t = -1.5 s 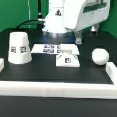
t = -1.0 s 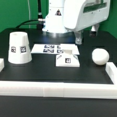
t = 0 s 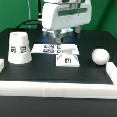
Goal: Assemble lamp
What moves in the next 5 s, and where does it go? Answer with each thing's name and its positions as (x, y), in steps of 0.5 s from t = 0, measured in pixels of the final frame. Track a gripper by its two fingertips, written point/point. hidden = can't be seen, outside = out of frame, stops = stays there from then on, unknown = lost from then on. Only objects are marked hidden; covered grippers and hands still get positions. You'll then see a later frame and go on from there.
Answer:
white square lamp base: (68, 57) (68, 57) (68, 57) (68, 57) (68, 57) (67, 57) (68, 58) (75, 65) (87, 72) (93, 76) (97, 77)
gripper: (61, 42)/(75, 38) (57, 42)/(76, 40) (58, 42)/(78, 42) (58, 46)/(77, 46) (58, 49)/(76, 49) (60, 49)/(74, 49) (61, 50)/(75, 49) (67, 57)/(83, 56) (79, 64)/(98, 63) (87, 69)/(107, 67) (90, 69)/(109, 68)

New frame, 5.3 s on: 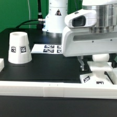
gripper: (87, 69)/(112, 67) (84, 58)/(107, 57) (85, 53)/(108, 52) (90, 53)/(113, 53) (94, 53)/(116, 52) (93, 50)/(114, 50) (92, 51)/(113, 51) (91, 53)/(111, 53) (90, 58)/(109, 58) (91, 60)/(109, 60) (91, 59)/(107, 59)

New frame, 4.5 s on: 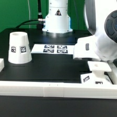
white light bulb: hidden hidden hidden (101, 42) (97, 34) (92, 37) (92, 32) (96, 26) (99, 26) (101, 33) (101, 38)
gripper: (91, 60)/(109, 60) (91, 59)/(107, 59) (90, 44)/(107, 41) (91, 48)/(109, 45) (87, 35)/(106, 31) (84, 40)/(104, 37) (82, 33)/(103, 30) (83, 31)/(104, 28) (90, 27)/(113, 24) (91, 33)/(113, 31) (92, 37)/(114, 35)

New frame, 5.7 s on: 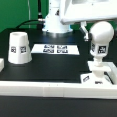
white square lamp base: (97, 78) (96, 77) (98, 76) (98, 76) (98, 76) (98, 76) (98, 76) (98, 75) stops
white light bulb: (101, 42) (101, 45) (102, 47) (102, 47) (102, 47) (102, 47) (103, 47) (104, 46) stops
gripper: (91, 40)/(113, 38) (92, 44)/(113, 42) (93, 46)/(114, 44) (92, 46)/(115, 44) (91, 45)/(116, 42) (92, 34)/outside (95, 35)/outside (95, 36)/outside (95, 38)/outside (95, 40)/(116, 37) (96, 41)/(116, 38)

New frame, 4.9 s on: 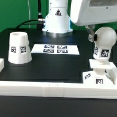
gripper: (95, 41)/(116, 37) (96, 42)/(116, 39) (98, 42)/(115, 39) (94, 43)/(115, 40) (94, 42)/(116, 41) (94, 42)/(113, 42) (96, 41)/(113, 43) (92, 40)/(116, 41) (91, 42)/(116, 40) (89, 43)/(114, 39) (90, 44)/(111, 39)

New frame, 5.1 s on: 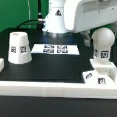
gripper: (91, 45)/(110, 39) (98, 45)/(107, 38) (104, 46)/(102, 39) (105, 47)/(97, 40) (103, 46)/(98, 40) (97, 46)/(104, 41) (93, 46)/(108, 41) (92, 45)/(111, 42) (92, 44)/(114, 44) (96, 43)/(115, 46) (98, 42)/(116, 46)

